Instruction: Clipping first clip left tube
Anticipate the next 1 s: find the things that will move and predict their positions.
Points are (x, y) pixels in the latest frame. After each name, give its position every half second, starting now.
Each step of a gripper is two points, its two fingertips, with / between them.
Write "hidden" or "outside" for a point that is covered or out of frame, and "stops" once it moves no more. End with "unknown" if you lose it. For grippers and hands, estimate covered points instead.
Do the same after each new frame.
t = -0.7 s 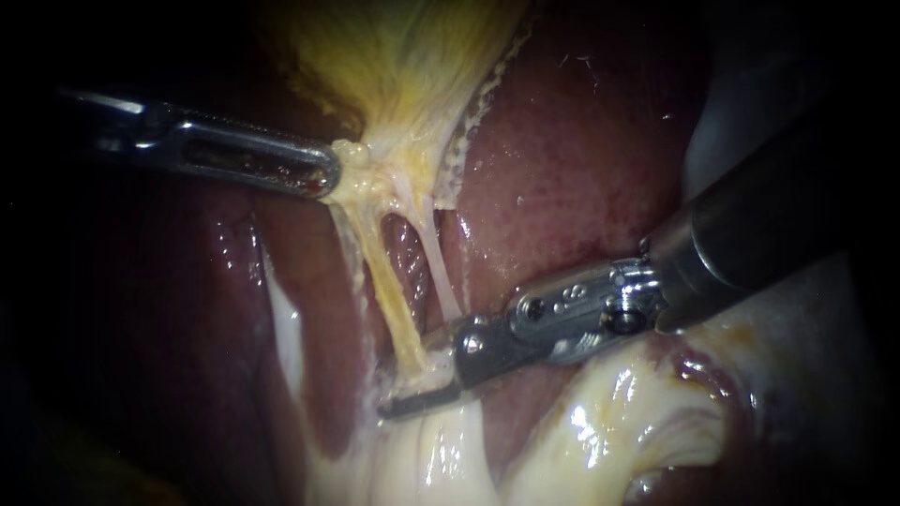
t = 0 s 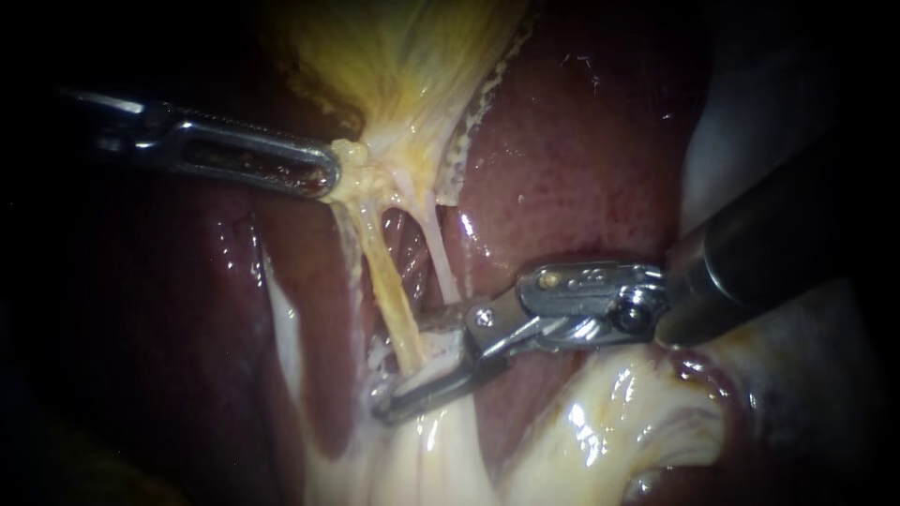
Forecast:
white surgical clip: (411, 368) (396, 398) (383, 397)
yellow tube: (390, 291) (379, 304) (375, 303)
right gripper: (378, 416)/(375, 346) (364, 451)/(353, 380) (340, 436)/(338, 391)

